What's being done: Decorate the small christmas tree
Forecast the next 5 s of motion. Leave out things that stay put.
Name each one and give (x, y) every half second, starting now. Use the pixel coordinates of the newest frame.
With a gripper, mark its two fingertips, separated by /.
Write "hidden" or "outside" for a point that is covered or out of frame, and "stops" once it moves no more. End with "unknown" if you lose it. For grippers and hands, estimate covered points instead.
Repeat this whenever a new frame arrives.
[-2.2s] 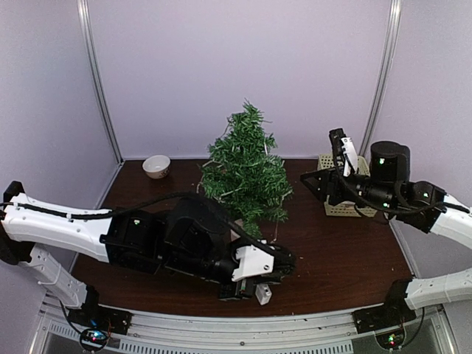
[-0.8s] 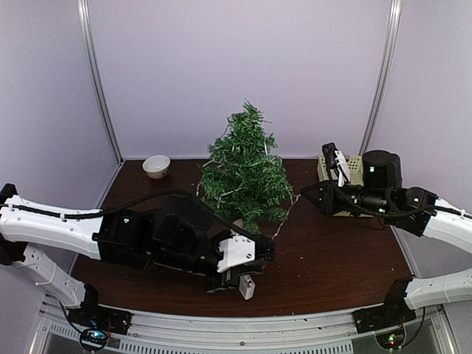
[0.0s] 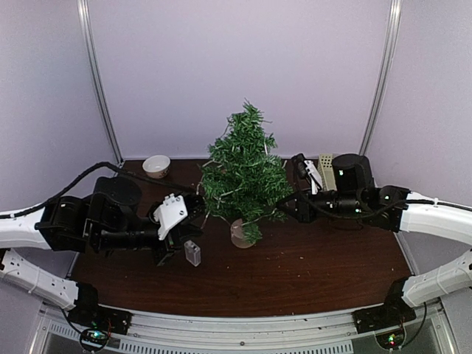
clear string-light battery box: (192, 253) (179, 228) (184, 210) (190, 196) (197, 189) (203, 201) (207, 219) (206, 217) (214, 215) (214, 215) (211, 219)
pale green plastic basket: (349, 187) (349, 187) (349, 187) (349, 187) (349, 187) (349, 187) (349, 187) (349, 187) (348, 189) (343, 206) (340, 215)
pink fabric bow: hidden hidden hidden hidden hidden hidden (347, 195) (347, 195) hidden hidden (338, 227)
beige snowman ornament: hidden hidden hidden hidden hidden hidden (336, 197) (336, 197) (336, 200) (334, 223) (329, 231)
shiny red bauble: hidden hidden hidden hidden hidden hidden (365, 196) (365, 196) (367, 196) hidden (359, 235)
robot's left gripper: (200, 231)/(200, 231) (185, 205)/(185, 205) (185, 183)/(185, 183) (191, 162)/(191, 162) (200, 162)/(200, 162) (197, 167)/(202, 175) (180, 158)/(192, 173) (170, 170)/(185, 180) (168, 173)/(183, 182) stops
robot's right gripper: (277, 206)/(278, 205) (276, 206)/(279, 205) (276, 206)/(280, 205) (278, 205)/(281, 204) (278, 205)/(281, 204) (281, 200)/(285, 198) (302, 170)/(308, 170) (329, 158)/(337, 160) (333, 195)/(342, 197) (331, 216)/(341, 219) (329, 196)/(340, 197)

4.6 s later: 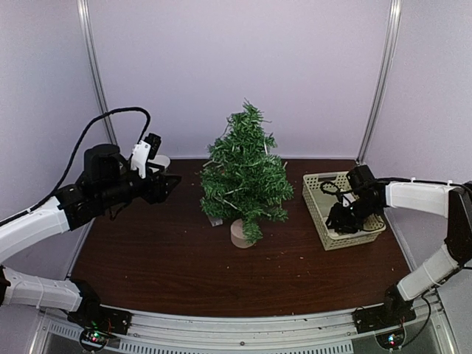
pink fabric bow: hidden (338, 227) (339, 227) (344, 222) (341, 195) (325, 171) (293, 171) (265, 171) (260, 164) (258, 165) (255, 166)
robot's left gripper: (164, 169)/(180, 178) (166, 171)/(181, 180) (167, 171)/(183, 180) (168, 172)/(183, 181) (166, 170)/(182, 180) (171, 164)/(182, 183) (251, 205)/(263, 244) (269, 189)/(283, 214) (262, 173)/(272, 184) (242, 170)/(259, 185) (236, 165)/(251, 178)
robot's right gripper: (325, 227)/(335, 230) (331, 190)/(341, 189) (328, 220)/(336, 218) (340, 217)/(341, 217) (343, 189)/(343, 189) (331, 164)/(331, 164) (300, 160)/(300, 160) (270, 163)/(270, 163) (266, 158)/(266, 158) (267, 155)/(267, 155) (261, 157)/(261, 157)

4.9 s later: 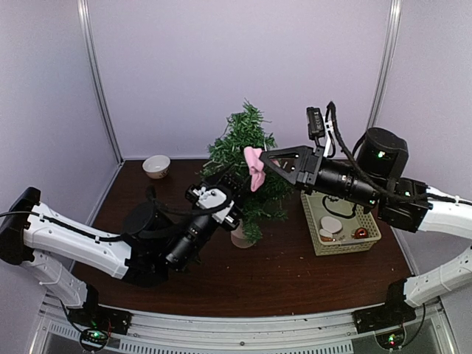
pink fabric bow: (255, 166) (253, 169) (254, 167) (254, 171) (237, 203) (242, 220) (240, 216) (233, 184) (216, 179) (209, 177) (211, 175)
robot's left gripper: (234, 164)/(249, 176) (244, 180)/(263, 202) (246, 174)/(255, 182) (234, 175)/(234, 175) (228, 204)/(228, 204) (228, 216)/(228, 216) (223, 210)/(223, 215) (193, 188)/(203, 206) (198, 180)/(203, 191) (198, 180)/(198, 180) (202, 178)/(202, 178)
robot's right gripper: (261, 157)/(261, 158) (259, 159)/(259, 159) (258, 159)/(258, 159) (271, 155)/(277, 159) (273, 174)/(282, 155) (255, 211)/(262, 192) (250, 206)/(250, 206) (242, 176)/(242, 176) (223, 175)/(223, 174) (215, 178)/(215, 177) (221, 180)/(221, 179)

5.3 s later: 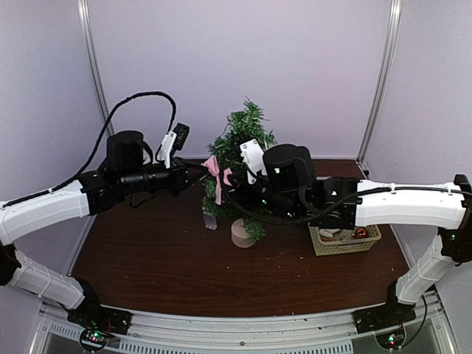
clear string-light battery box: (209, 219) (211, 219) (213, 220) (216, 229) (214, 224) (219, 236) (215, 227) (218, 232) stops
pink fabric bow: (218, 173) (221, 176) (223, 179) (228, 183) (233, 187) stops
robot's left gripper: (207, 170)/(207, 170) (210, 175)/(210, 175) (208, 176)/(211, 178) (197, 168)/(206, 175) (199, 182)/(206, 193) (223, 175)/(231, 188) (228, 179)/(239, 191) (212, 157)/(232, 183) (195, 164)/(217, 185) stops
robot's right gripper: (230, 178)/(231, 177) (235, 178)/(241, 176) (231, 180)/(247, 174) (239, 175)/(257, 169) (254, 173)/(267, 167) (265, 176)/(276, 170) (295, 165)/(306, 161) (334, 172)/(348, 169) (331, 212)/(341, 210) (323, 233)/(331, 230) (325, 226)/(326, 226)

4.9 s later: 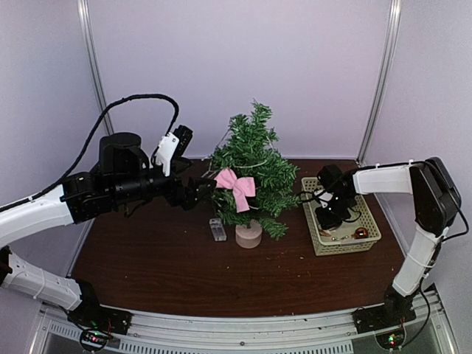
beige snowman ornament: (328, 226) (332, 194) (327, 195) (310, 232) (299, 248) (296, 238) (294, 219) (298, 212) (307, 207) (311, 213) (305, 231)
robot's left gripper: (192, 164)/(215, 183) (196, 164)/(215, 186) (223, 187)/(224, 222) (280, 223)/(274, 252) (293, 250)/(286, 272) (291, 258)/(291, 258) (289, 213)/(289, 213) (291, 198)/(291, 198) (290, 197)/(291, 198) (245, 168)/(256, 187) (229, 173)/(236, 188)
robot's right gripper: (325, 227)/(325, 227) (332, 195)/(332, 195) (324, 199)/(325, 199) (307, 242)/(307, 242) (295, 255)/(295, 255) (293, 244)/(299, 236) (324, 212)/(328, 196) (305, 216)/(306, 199) (298, 208)/(298, 207) (323, 214)/(323, 213) (313, 229)/(313, 228)

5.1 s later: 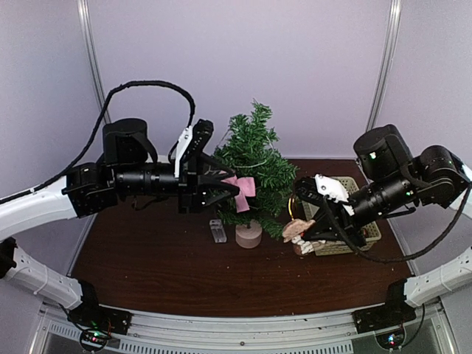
beige snowman ornament: (304, 236) (294, 254) (312, 230) (314, 197) (308, 201) (308, 200) (310, 198) (311, 201) (310, 203) (311, 204) (303, 214)
robot's left gripper: (235, 174)/(238, 191) (267, 202)/(263, 218) (257, 193)/(255, 212) (240, 180)/(241, 199) (237, 182)/(238, 200) stops
robot's right gripper: (303, 238)/(303, 236) (293, 256)/(293, 254) (314, 230)/(314, 229) (318, 199)/(318, 198) (310, 201)/(310, 200) (305, 200)/(305, 199) (307, 196)/(307, 195) (308, 200)/(308, 199) (305, 203)/(305, 202) (309, 203)/(309, 202) (299, 216)/(299, 215)

